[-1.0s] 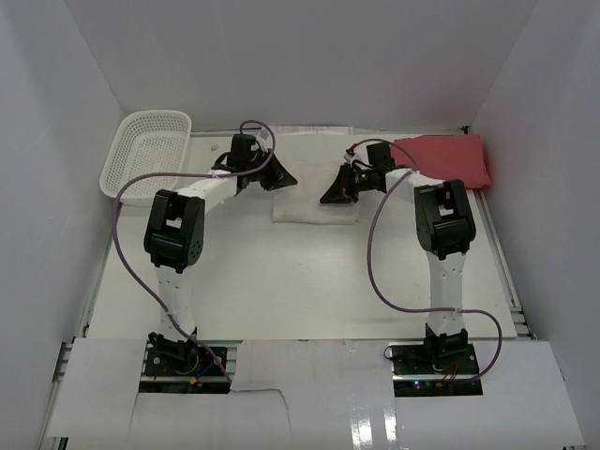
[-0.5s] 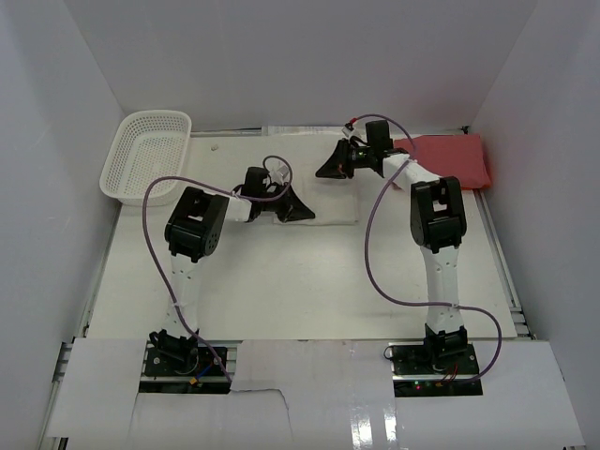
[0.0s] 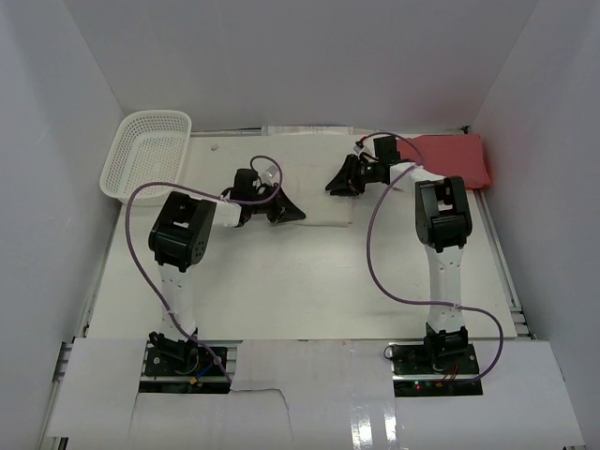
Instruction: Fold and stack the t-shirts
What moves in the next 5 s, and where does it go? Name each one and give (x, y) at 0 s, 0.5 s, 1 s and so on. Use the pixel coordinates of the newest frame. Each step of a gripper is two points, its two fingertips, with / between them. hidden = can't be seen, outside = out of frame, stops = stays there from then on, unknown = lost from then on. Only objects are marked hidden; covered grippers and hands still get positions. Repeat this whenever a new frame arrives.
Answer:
folded white t-shirt: (312, 195) (311, 195) (311, 195) (310, 194) (305, 193) (342, 174) (388, 160) (416, 155) (434, 153) stops
robot's left gripper: (306, 216)/(306, 216) (307, 203)/(307, 203) (295, 210)/(295, 210) (294, 210)/(295, 210) (290, 208)/(290, 208) (287, 217)/(287, 217) stops
robot's right gripper: (326, 188)/(330, 192) (342, 174)/(363, 180) (342, 194)/(363, 200) (332, 195)/(352, 200) (333, 204)/(333, 205) (370, 166)/(370, 166) (424, 156)/(424, 156) (450, 138)/(451, 138) (467, 147)/(476, 151) (463, 143)/(476, 147) (441, 125)/(445, 125)

